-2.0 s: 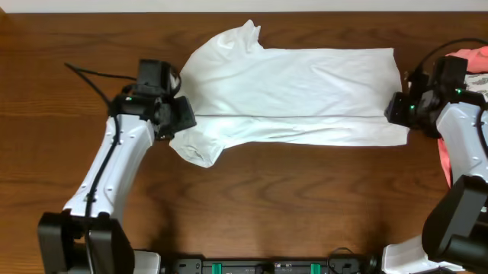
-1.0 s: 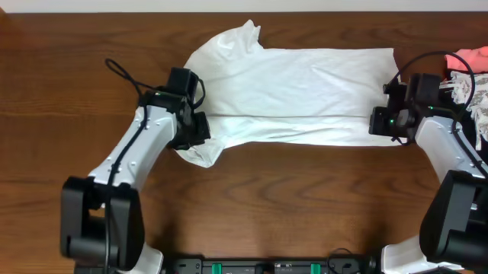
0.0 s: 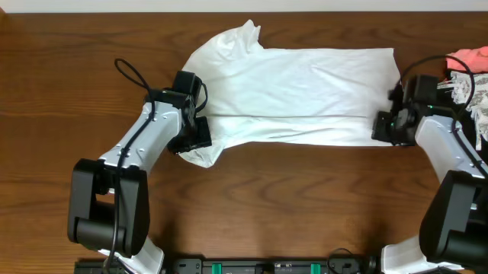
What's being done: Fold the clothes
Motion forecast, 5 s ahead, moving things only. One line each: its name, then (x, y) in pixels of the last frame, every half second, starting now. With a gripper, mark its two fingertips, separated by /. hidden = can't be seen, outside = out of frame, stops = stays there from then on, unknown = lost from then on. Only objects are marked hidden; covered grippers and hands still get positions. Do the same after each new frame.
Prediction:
white t-shirt: (283, 97) (283, 97) (283, 97) (283, 97) (283, 97) (281, 98) (281, 98) (281, 98) (276, 101) (273, 103) (271, 104)
robot's left gripper: (189, 147)/(206, 144) (189, 145)/(206, 142) (190, 147)/(206, 144) (190, 150)/(206, 147) (186, 161)/(201, 157) (190, 161)/(191, 160) (186, 137)/(190, 137) (194, 127)/(194, 127) (193, 142)/(193, 142) (188, 154)/(188, 154) (187, 154)/(188, 154)
robot's right gripper: (383, 133)/(383, 133) (398, 131)/(398, 131) (395, 133)/(395, 133) (383, 127)/(383, 127) (377, 126)/(380, 127) (374, 125)/(381, 127) (374, 125)/(382, 127) (376, 125)/(379, 126) (376, 125)/(379, 126) (380, 132)/(380, 132) (382, 135)/(382, 135)

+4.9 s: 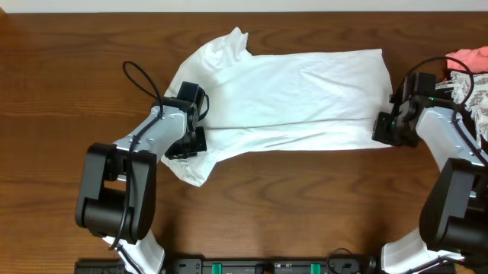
robot's left gripper: (187, 154)/(188, 154) (187, 154)/(188, 154) (187, 154)/(188, 154) (187, 154)/(188, 154) (187, 153)/(188, 153) (187, 147)/(188, 147) (187, 123)/(188, 123) (182, 115)/(183, 115) (183, 135)/(184, 135) (184, 148)/(185, 148) (184, 159)/(185, 159)
robot's right gripper: (382, 137)/(382, 137) (383, 136)/(383, 136) (385, 135)/(385, 135) (388, 121)/(388, 121) (387, 114)/(387, 114) (383, 108)/(383, 108) (369, 92)/(391, 97) (347, 87)/(347, 87) (286, 110)/(286, 110) (267, 132)/(267, 132) (258, 135)/(258, 135)

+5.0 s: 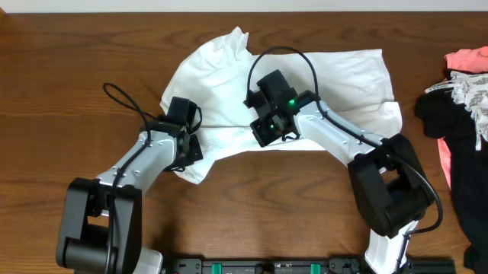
robot's right gripper: (258, 135)/(258, 135) (256, 140)/(256, 140) (255, 139)/(255, 139) (252, 118)/(252, 118) (246, 119)/(246, 119) (231, 143)/(240, 137) (226, 142)/(239, 134) (228, 137)/(239, 134) (230, 139)/(240, 138) (225, 137)/(235, 138) (221, 126)/(221, 126)

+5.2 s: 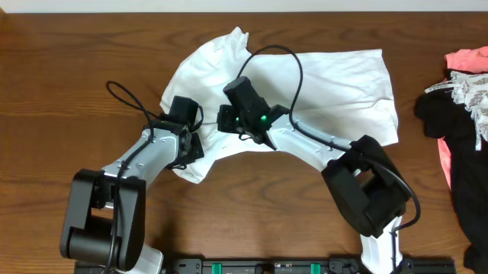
robot's left gripper: (186, 157)/(187, 157) (186, 155)/(187, 155) (186, 138)/(195, 135) (204, 133)/(223, 136) (212, 131)/(232, 138) (213, 128)/(232, 136) (215, 130)/(228, 135) (210, 112)/(218, 115) (211, 96)/(220, 99) (193, 124)/(206, 124) (192, 145)/(204, 143)
robot's right gripper: (218, 120)/(224, 121) (223, 90)/(246, 93) (312, 107)/(331, 110) (336, 123)/(346, 125) (335, 127)/(347, 129) (335, 127)/(347, 129) (334, 127)/(348, 129) (334, 126)/(348, 129) (334, 126)/(348, 129) (333, 125)/(356, 127) (343, 132)/(367, 134)

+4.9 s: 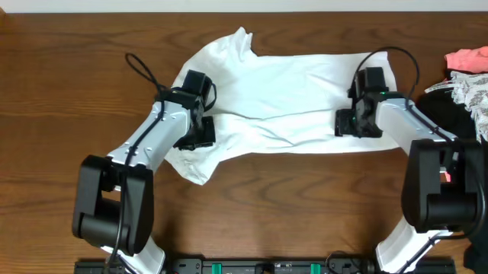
white t-shirt: (277, 105) (290, 109) (290, 109) (290, 109) (290, 109) (280, 112) (275, 114) (271, 115) stops
robot's left gripper: (193, 144)/(205, 142) (190, 158)/(201, 156) (190, 131)/(201, 129) (197, 106)/(208, 104) (200, 119)/(210, 117) (188, 127)/(195, 126) (177, 136)/(184, 135) (163, 83)/(185, 77) (167, 24)/(192, 22) (167, 18)/(185, 16) (176, 38)/(189, 36)
robot's right gripper: (339, 130)/(363, 132) (353, 137)/(377, 140) (350, 135)/(381, 140) (345, 126)/(378, 132) (349, 123)/(383, 129) (352, 124)/(387, 129) (352, 124)/(387, 129) (359, 89)/(396, 93) (365, 45)/(404, 48) (359, 42)/(395, 43) (357, 56)/(392, 56)

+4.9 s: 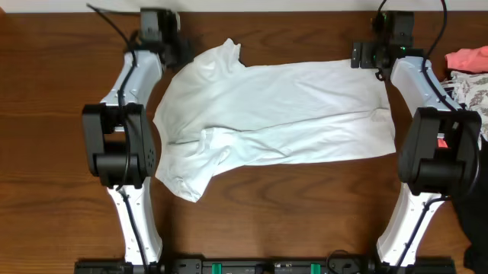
robot's left gripper: (179, 50)/(191, 48) (187, 29)/(200, 29) (187, 42)/(207, 42) (187, 36)/(208, 36) (188, 53)/(208, 53) (187, 51)/(207, 53) (184, 55)/(203, 58) (190, 59)/(201, 61) (188, 59)/(196, 60) (182, 59)/(188, 60) (182, 59)/(189, 60)
robot's right gripper: (357, 53)/(392, 53) (362, 46)/(398, 46) (354, 62)/(387, 62) (352, 65)/(384, 64) (351, 66)/(383, 65) (351, 67)/(383, 66) (351, 67)/(383, 66) (358, 67)/(376, 66) (367, 66)/(367, 66) (367, 63)/(370, 63) (356, 60)/(378, 58)

